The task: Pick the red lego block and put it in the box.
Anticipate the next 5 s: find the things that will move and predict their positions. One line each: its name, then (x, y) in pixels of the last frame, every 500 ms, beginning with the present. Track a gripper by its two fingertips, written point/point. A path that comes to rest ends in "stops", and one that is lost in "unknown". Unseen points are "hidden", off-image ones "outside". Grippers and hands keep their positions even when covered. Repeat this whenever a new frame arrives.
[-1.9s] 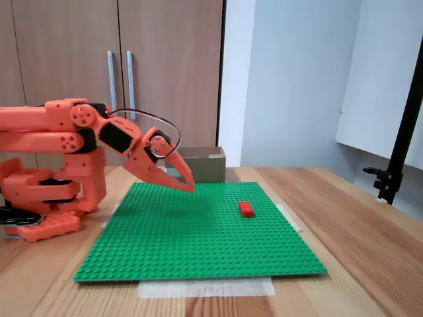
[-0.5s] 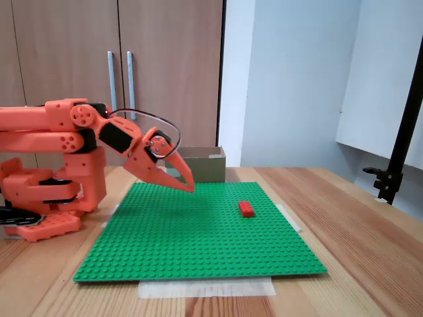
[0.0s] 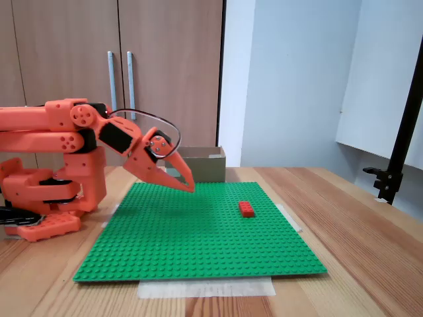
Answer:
gripper: (184, 211)/(184, 211) (184, 211)/(184, 211) (184, 211)/(184, 211) (185, 211)/(185, 211) (185, 204)/(185, 204) (195, 185)/(195, 185) (222, 167)/(223, 167) (246, 165)/(246, 165) (255, 176)/(255, 176) (253, 193)/(260, 191) (241, 207)/(260, 204)

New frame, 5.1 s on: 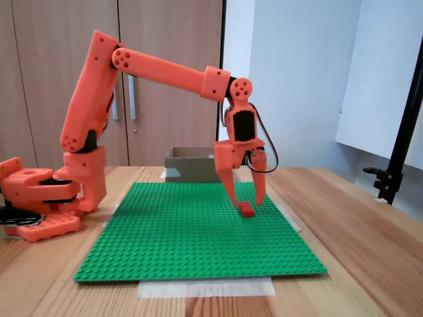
red lego block: (246, 209) (246, 209) (246, 209) (246, 209) (246, 209) (246, 209) (246, 209) (248, 202) (251, 190) (242, 164) (233, 147)
gripper: (240, 208)/(258, 206) (238, 209)/(256, 207) (240, 210)/(257, 208) (240, 210)/(258, 208) (242, 210)/(258, 208) (244, 210)/(254, 208) (241, 213)/(252, 211) (242, 213)/(250, 211) (249, 195)/(256, 193) (240, 170)/(247, 168) (232, 150)/(238, 147)

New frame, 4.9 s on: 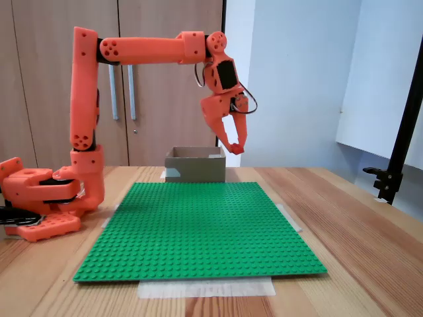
red lego block: (237, 149) (219, 140) (208, 136) (207, 136) (205, 141) hidden hidden hidden hidden hidden hidden
gripper: (235, 153)/(241, 151) (217, 144)/(222, 141) (204, 139)/(208, 136) (203, 139)/(207, 137) (201, 144)/(205, 142) (199, 145)/(203, 143) (197, 146)/(205, 143) (195, 143)/(201, 139) (194, 129)/(195, 129) (198, 121)/(198, 121) (199, 126)/(199, 126)

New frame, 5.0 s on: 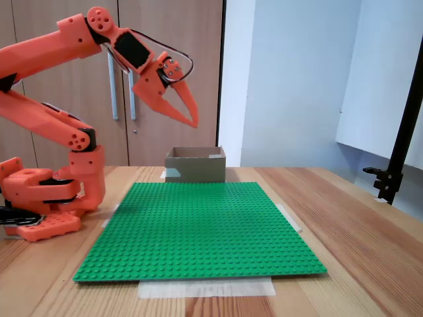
gripper: (199, 126)/(199, 126) (200, 138)/(200, 138) (195, 158)/(195, 158) (190, 173)/(190, 173) (186, 194)/(186, 194) (184, 208)/(184, 208) (182, 213)/(182, 213) stops

